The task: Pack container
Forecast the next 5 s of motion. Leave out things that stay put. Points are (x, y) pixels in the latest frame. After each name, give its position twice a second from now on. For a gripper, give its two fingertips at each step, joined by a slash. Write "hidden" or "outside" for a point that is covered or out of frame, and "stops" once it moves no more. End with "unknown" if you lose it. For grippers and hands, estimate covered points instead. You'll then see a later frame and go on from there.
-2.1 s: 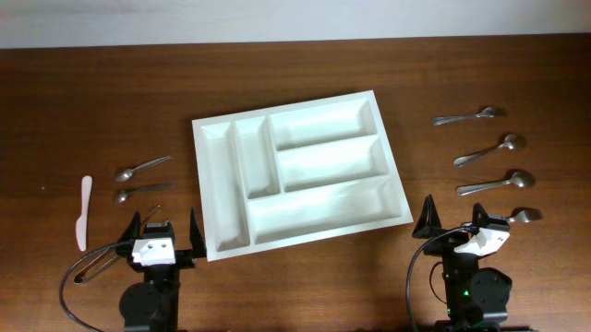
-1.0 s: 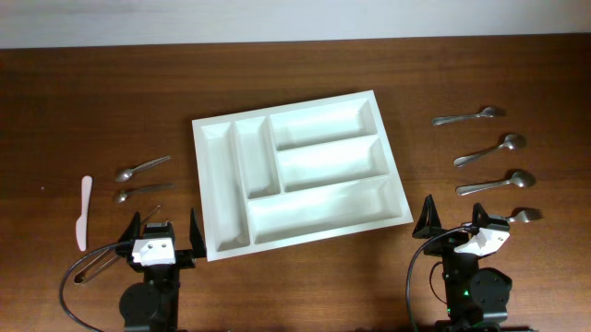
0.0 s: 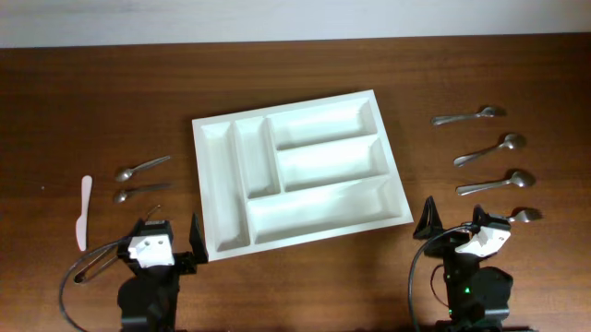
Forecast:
robot's left gripper: (143, 220)/(193, 215) (131, 178)/(184, 173) (153, 166)/(201, 162) (147, 166)/(196, 162) (147, 170)/(196, 166) (147, 170)/(196, 166) (147, 170)/(196, 166) (150, 170)/(199, 166) stops
robot's right gripper: (430, 200)/(474, 207) (471, 165)/(523, 187) (500, 83)/(543, 113) (483, 83)/(509, 119) (479, 90)/(500, 126) (481, 93)/(499, 127) (477, 101)/(492, 128) (479, 113)/(486, 126) (479, 112)/(486, 125) (475, 101)/(486, 114) (480, 104)/(492, 118)

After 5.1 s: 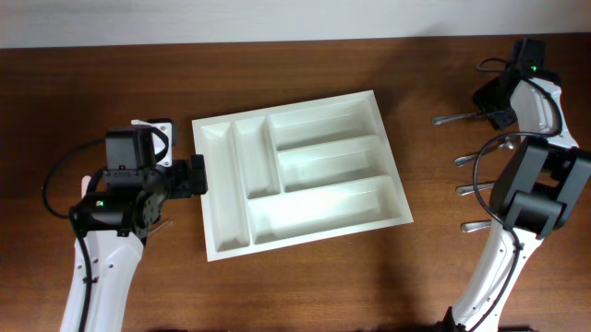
robot's right gripper: (481, 104)/(492, 118) (481, 108)/(492, 120) (487, 92)/(503, 108) (488, 55)/(506, 75) (478, 90)/(493, 110) (480, 104)/(494, 123) (475, 114)/(489, 132) (476, 120)/(484, 131) (478, 123)/(481, 127) stops

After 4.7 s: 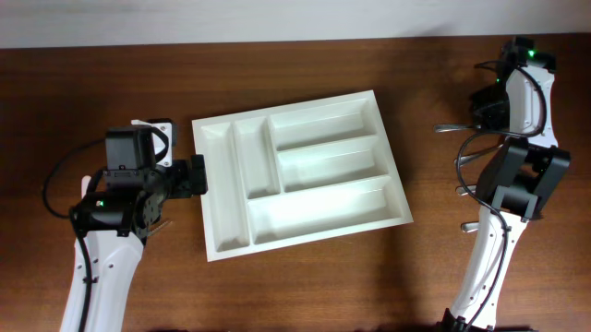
metal fork: (472, 126) (473, 127) (478, 120) (464, 100) (456, 70) (456, 84) (434, 131) (377, 139) (338, 153) (337, 172) (337, 179)
robot's right gripper: (476, 123)/(481, 131) (477, 125)/(479, 127) (481, 121)/(481, 121) (468, 90)/(469, 90) (427, 56)/(427, 56) (454, 76)/(454, 76) (426, 126)/(426, 125) (359, 137)/(359, 137) (333, 157)/(333, 156) (331, 172)/(330, 167) (329, 144)/(332, 131)

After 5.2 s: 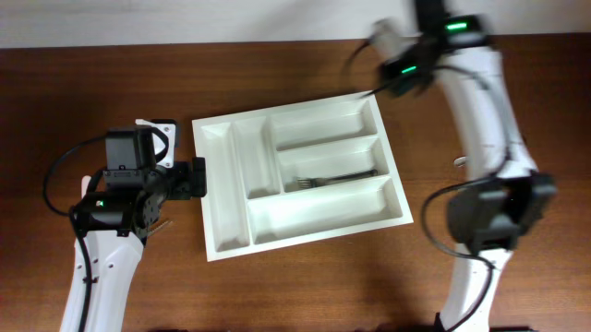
large metal spoon: (490, 150) (490, 150) (490, 150) (490, 150) (490, 150) (491, 145) (492, 135) (493, 125) (449, 121) (364, 122) (335, 124)
robot's right gripper: (385, 82)/(397, 76) (530, 115)/(546, 140) (503, 126)/(517, 149) (496, 122)/(511, 146) (493, 134)/(508, 157) (495, 143)/(505, 158) (500, 153)/(502, 156) (500, 149)/(500, 149) (427, 70)/(427, 70) (334, 118)/(334, 118) (330, 127)/(330, 126)

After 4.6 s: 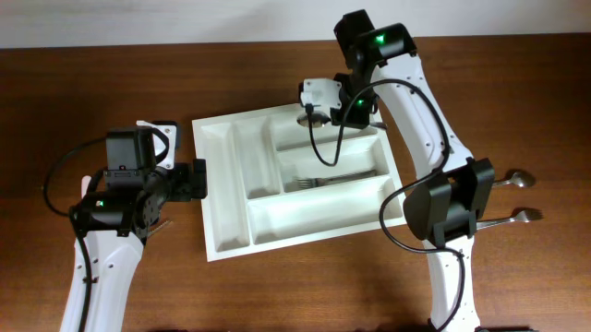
large metal spoon: (342, 123) (333, 125) (327, 127) stops
robot's right gripper: (333, 123)/(333, 123) (328, 123)/(327, 122) (323, 133)/(322, 128) (333, 152)/(332, 147) (362, 157)/(362, 149) (386, 134)/(394, 123) (376, 187)/(379, 185) (380, 210)/(382, 210) (384, 225)/(385, 225) (382, 226)/(384, 226) (381, 220)/(383, 219)

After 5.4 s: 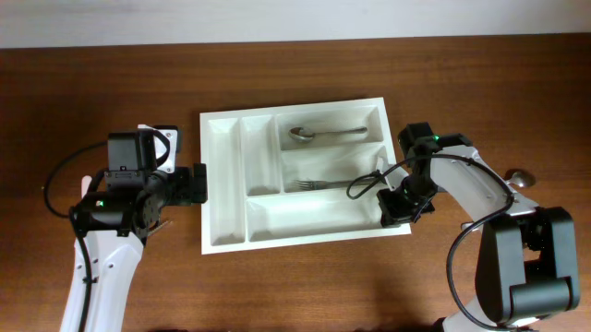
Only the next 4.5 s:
metal fork: (502, 220) (502, 220) (502, 220) (502, 220) (502, 220) (502, 220) (502, 222) (487, 198) (468, 167) (450, 136)
robot's right gripper: (383, 225)/(385, 224) (381, 149)/(386, 148) (546, 132)/(572, 170) (532, 195)/(548, 235) (519, 210)/(532, 243) (503, 206)/(517, 226) (510, 215)/(522, 232) (512, 219)/(515, 223) (515, 213)/(515, 213) (439, 125)/(440, 125)

